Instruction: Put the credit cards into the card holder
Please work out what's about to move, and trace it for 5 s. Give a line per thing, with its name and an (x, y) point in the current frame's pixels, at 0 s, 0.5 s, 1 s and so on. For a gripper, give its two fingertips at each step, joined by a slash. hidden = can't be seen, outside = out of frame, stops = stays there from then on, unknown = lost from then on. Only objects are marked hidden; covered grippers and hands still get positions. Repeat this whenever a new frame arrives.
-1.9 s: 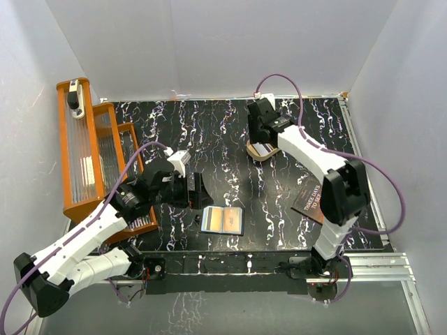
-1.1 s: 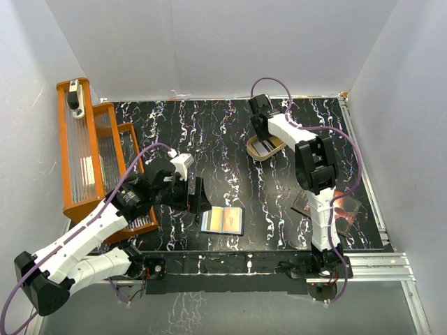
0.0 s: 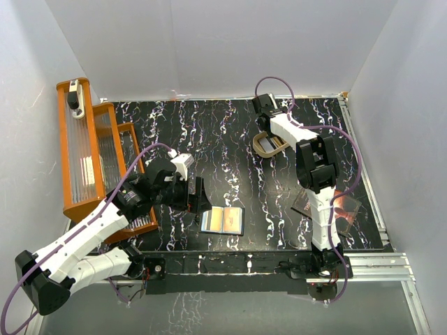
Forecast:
robot's left gripper: (190, 202)/(211, 206) (190, 202)/(212, 206) (190, 202)/(211, 206) (189, 203)/(211, 207) (189, 204)/(211, 208) (189, 204)/(211, 208) (189, 204)/(211, 208) (189, 204)/(211, 208) (190, 203)/(211, 207) (190, 204)/(212, 206) (199, 200)/(217, 198)
robot's right gripper: (281, 134)/(287, 131) (281, 130)/(285, 129) (283, 130)/(286, 129) (279, 132)/(293, 126) (280, 132)/(296, 126) (280, 134)/(294, 128) (285, 131)/(292, 128) (289, 130)/(291, 129) (286, 130)/(288, 129) (286, 126)/(287, 125) (267, 139)/(269, 139)

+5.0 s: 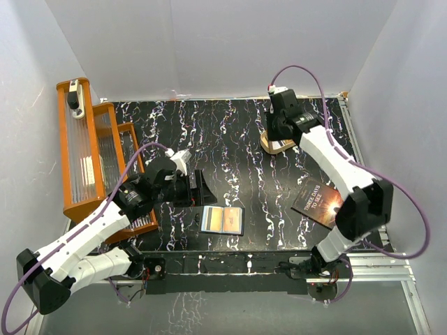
orange credit card with black stripe: hidden (240, 177) (236, 179) (233, 181) (227, 191) (221, 204) (220, 214) (219, 218) stops
robot's left gripper: (198, 201)/(217, 199) (208, 193)/(219, 188) (223, 184)/(229, 179) (228, 183)/(229, 182) (222, 192)/(223, 191) (217, 205)/(218, 205) (215, 216)/(216, 216) (214, 217)/(215, 217) (214, 219)/(215, 218) (213, 220)/(214, 219) (212, 215)/(213, 215)
robot's right gripper: (270, 136)/(271, 136) (247, 164)/(248, 164) (241, 173)/(242, 173) (240, 177)/(240, 177) (243, 181)/(248, 183) (250, 193)/(257, 196) (241, 207)/(250, 210) (237, 214)/(246, 216) (239, 215)/(243, 215) (238, 215)/(241, 215) (232, 210)/(239, 210)

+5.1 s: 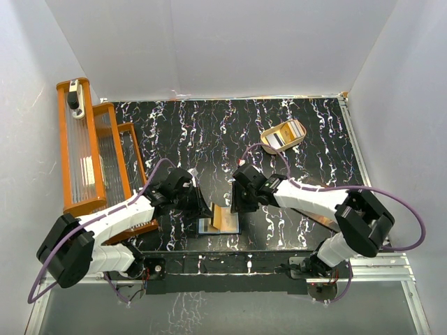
robot's left gripper: (212, 216)/(213, 215) (212, 218)/(213, 217) (212, 220)/(213, 219) (212, 220)/(213, 219) (211, 219)/(212, 219) (211, 219)/(212, 218) (211, 220)/(213, 218) (203, 218)/(213, 214) (206, 217)/(216, 213) (210, 216)/(219, 213) (214, 215)/(223, 211)
robot's right gripper: (232, 211)/(238, 211) (236, 214)/(241, 214) (236, 214)/(240, 214) (236, 215)/(240, 215) (237, 215)/(240, 215) (239, 218)/(243, 219) (239, 219)/(243, 219) (237, 213)/(240, 213) (237, 220)/(243, 220) stops

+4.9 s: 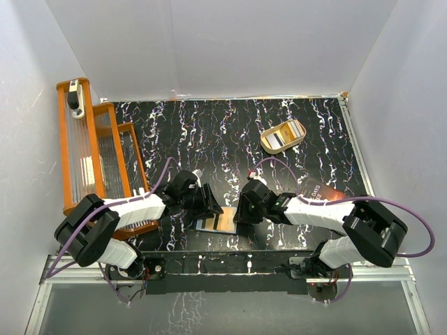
robot's right gripper: (234, 219)/(240, 220) (234, 219)/(239, 220) (234, 219)/(239, 220) (234, 220)/(239, 220) (234, 220)/(239, 220) (233, 220)/(239, 220) (233, 217)/(240, 218) (231, 218)/(239, 219) (234, 219)/(238, 219) (237, 219)/(240, 219) (231, 212)/(234, 213)

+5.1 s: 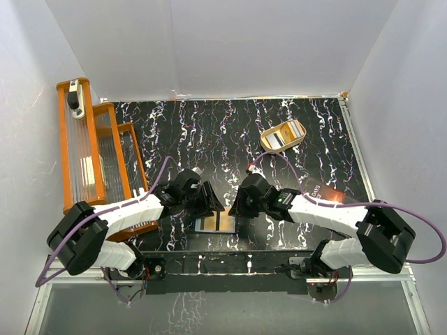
robot's left gripper: (213, 214)/(223, 209) (211, 216)/(221, 211) (212, 217)/(222, 212) (214, 217)/(224, 211) (217, 216)/(226, 210) (203, 210)/(216, 206) (193, 215)/(204, 212) (195, 219)/(200, 218) (197, 220)/(200, 220) (204, 219)/(206, 218) (210, 219)/(212, 218)
robot's right gripper: (229, 213)/(232, 214) (229, 219)/(231, 219) (229, 218)/(231, 219) (229, 218)/(231, 219) (232, 217)/(236, 217) (234, 213)/(244, 214) (232, 218)/(245, 220) (229, 219)/(242, 221) (228, 218)/(241, 221) (224, 214)/(236, 217) (217, 216)/(228, 220)

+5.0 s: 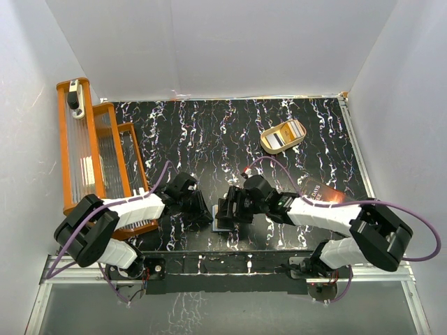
robot's left gripper: (210, 219)/(212, 218) (206, 215)/(212, 213) (200, 208)/(208, 205) (197, 209)/(204, 207) (200, 215)/(205, 214) (207, 213)/(208, 213) (213, 215)/(214, 214) (210, 215)/(215, 212) (206, 210)/(214, 207) (207, 205)/(211, 204) (214, 207)/(217, 206)

